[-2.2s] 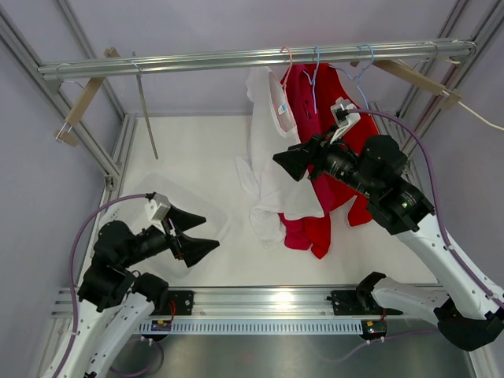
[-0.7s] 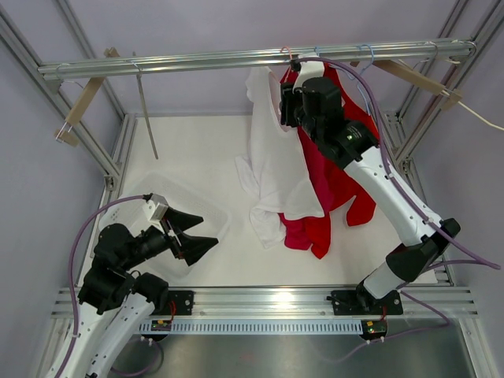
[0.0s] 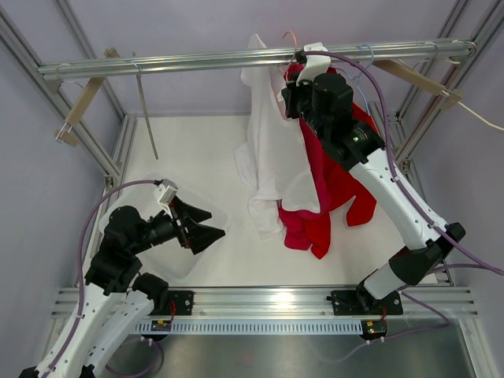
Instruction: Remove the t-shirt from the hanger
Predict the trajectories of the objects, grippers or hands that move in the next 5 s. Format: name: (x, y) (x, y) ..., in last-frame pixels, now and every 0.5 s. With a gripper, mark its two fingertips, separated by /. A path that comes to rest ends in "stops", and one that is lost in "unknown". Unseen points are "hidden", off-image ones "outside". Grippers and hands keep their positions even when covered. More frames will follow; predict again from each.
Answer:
white t-shirt: (274, 148) (262, 159) (250, 165) (245, 163) (250, 166) (267, 162) (269, 174) (270, 184) (250, 171) (190, 152) (166, 183)
pink hanger: (282, 93) (267, 119) (255, 139) (253, 140) (260, 136) (303, 146) (315, 176) (318, 194) (324, 206) (326, 210) (311, 208)
robot's left gripper: (212, 214)/(225, 230) (247, 225)/(256, 246) (274, 224)/(294, 246) (283, 224)/(289, 229) (294, 255)/(295, 256) (284, 262)/(285, 263) (249, 186)/(250, 186) (253, 158)/(274, 172) (241, 149)/(242, 149) (143, 72)/(144, 72) (160, 150)/(161, 150)
robot's right gripper: (285, 91)/(285, 91) (281, 123)/(281, 123) (254, 139)/(254, 139) (257, 140)/(257, 140) (254, 123)/(254, 123) (294, 138)/(294, 138) (318, 173)/(318, 173) (328, 205)/(328, 205) (328, 208)/(328, 208) (336, 209)/(336, 209) (316, 208)/(316, 208)

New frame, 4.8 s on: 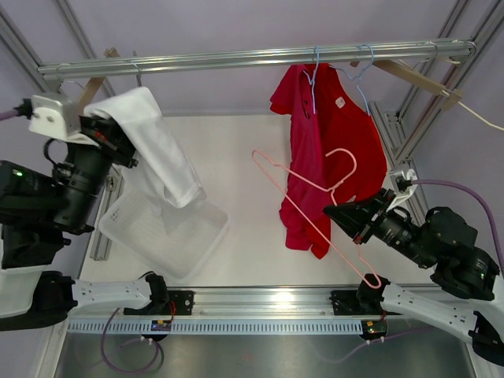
white t-shirt: (156, 156) (179, 216) (178, 222) (179, 225) stops
pink hanger: (324, 208) (296, 208) (281, 203) (261, 178) (223, 127) (208, 111) (201, 112) (193, 105) (196, 103) (196, 106) (194, 108)
robot's left gripper: (138, 105)/(139, 105) (152, 183)/(152, 183) (143, 204)/(156, 203) (125, 213)/(157, 207) (152, 214)/(181, 219) (180, 216)/(206, 231) stops
robot's right gripper: (324, 206)/(324, 206) (300, 205)/(300, 205) (279, 200)/(279, 200) (262, 184)/(262, 184) (220, 120)/(220, 120) (203, 106)/(203, 106) (197, 113)/(206, 110) (257, 102)/(266, 98) (305, 93)/(318, 92) (311, 93)/(312, 93) (313, 89)/(313, 89)

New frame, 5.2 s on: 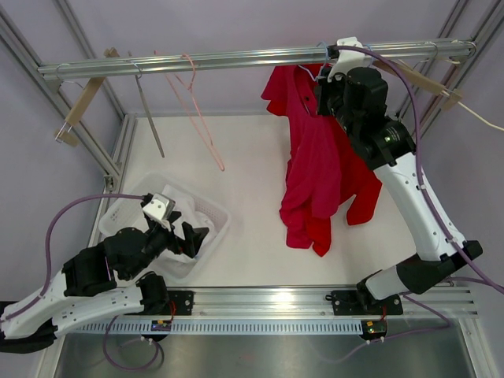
magenta t-shirt: (308, 154) (306, 168) (299, 171) (303, 166) (304, 168) (299, 169) (296, 170) (302, 169) (299, 187) (297, 197) (292, 189)
blue hanger: (316, 103) (308, 132) (300, 141) (313, 141) (315, 144) (307, 139) (308, 139) (328, 150) (355, 194) (358, 209) (364, 218)
robot's left gripper: (182, 213)/(208, 228) (198, 215)/(222, 233) (257, 224)/(278, 248) (308, 228)/(330, 257) (329, 234)/(332, 238) (326, 247)/(326, 247) (329, 279)/(329, 279) (308, 271)/(308, 271) (279, 187)/(279, 187) (239, 151)/(266, 165) (260, 150)/(260, 150)
robot's right gripper: (317, 88)/(317, 88) (310, 119)/(310, 119) (299, 135)/(299, 135) (318, 131)/(318, 131) (323, 137)/(323, 137) (308, 136)/(308, 136) (302, 109)/(302, 109) (326, 119)/(326, 119) (367, 175)/(367, 175) (369, 195)/(369, 195) (367, 198)/(367, 198)

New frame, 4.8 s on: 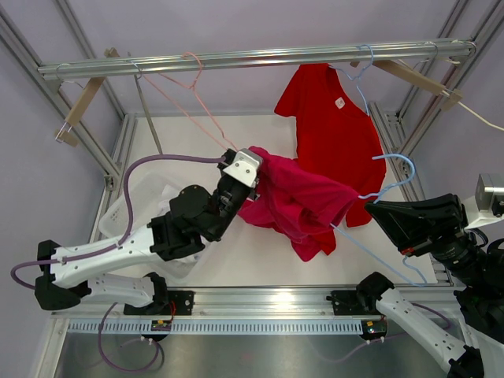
magenta t-shirt: (297, 198) (281, 171) (209, 154) (138, 175) (137, 182) (170, 212) (180, 228) stops
blue hanger: (356, 212) (382, 232) (387, 222) (363, 204) (351, 200) (333, 192) (316, 179) (302, 150) (281, 123) (262, 106) (258, 106)
robot's left gripper: (263, 150)/(263, 150) (247, 112)/(247, 112) (157, 70)/(157, 70) (43, 58)/(43, 58) (75, 78)/(75, 78) (122, 161)/(122, 161) (155, 204)/(160, 204) (150, 227)/(166, 219) (137, 222)/(159, 209) (175, 202)/(205, 202) (227, 202)/(256, 215)
robot's right gripper: (367, 200)/(367, 200) (393, 209)/(393, 209) (401, 204)/(401, 204) (368, 183)/(368, 183) (357, 180)/(357, 180) (335, 172)/(335, 172) (316, 163)/(316, 163) (300, 130)/(300, 130) (273, 102)/(273, 102) (258, 91)/(258, 91) (254, 85)/(254, 85)

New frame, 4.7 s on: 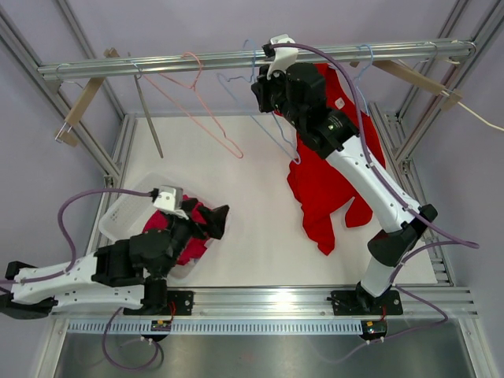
red t-shirt: (332, 153) (332, 153) (332, 153) (332, 153) (331, 153) (324, 156) (315, 153) (313, 146) (314, 163) (313, 168) (309, 169)
blue hanger: (354, 102) (354, 102) (354, 102) (354, 102) (351, 103) (338, 105) (321, 103) (331, 107) (335, 138) (337, 137) (332, 130)
robot's left gripper: (198, 199)/(227, 206) (234, 203)/(262, 217) (239, 206)/(266, 223) (237, 210)/(262, 230) (235, 216)/(257, 238) (244, 222)/(263, 247) (255, 225)/(274, 251) (269, 225)/(289, 250) (300, 224)/(320, 251) (322, 223)/(344, 248) (334, 236)/(334, 236)
robot's right gripper: (255, 86)/(255, 86) (254, 88)/(254, 88) (253, 98)/(262, 96) (323, 82)/(333, 81) (355, 87)/(372, 87) (343, 98)/(343, 98) (321, 94)/(321, 94) (336, 99)/(336, 99) (337, 139)/(337, 139) (338, 137)/(338, 137) (338, 133)/(338, 133)

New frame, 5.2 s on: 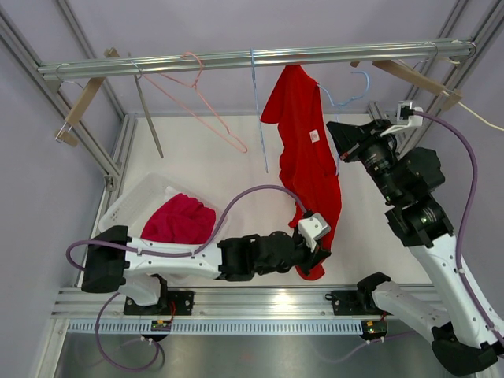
red t-shirt: (306, 166) (296, 168) (316, 180) (323, 198) (317, 203) (324, 185) (211, 143) (140, 169) (156, 182) (165, 205) (166, 214)
blue hanger: (326, 128) (334, 136) (382, 180) (405, 216) (397, 222) (402, 218) (412, 222) (386, 210) (374, 205) (357, 194) (336, 172)
robot's left gripper: (330, 252)/(331, 253) (317, 275)/(317, 275) (305, 231)/(305, 231) (279, 158)/(297, 172) (307, 154)/(313, 160) (309, 148)/(309, 148) (177, 74)/(177, 74) (113, 95)/(113, 95) (135, 158)/(135, 158) (126, 186)/(127, 186) (142, 197)/(145, 197)
robot's right gripper: (331, 122)/(331, 122) (341, 110)/(341, 110) (401, 166)/(401, 166) (427, 210)/(427, 210) (415, 218)/(415, 218) (427, 216)/(427, 216) (432, 216)/(432, 216) (402, 196)/(402, 196) (386, 192)/(386, 192) (375, 184)/(375, 184) (342, 157)/(342, 157)

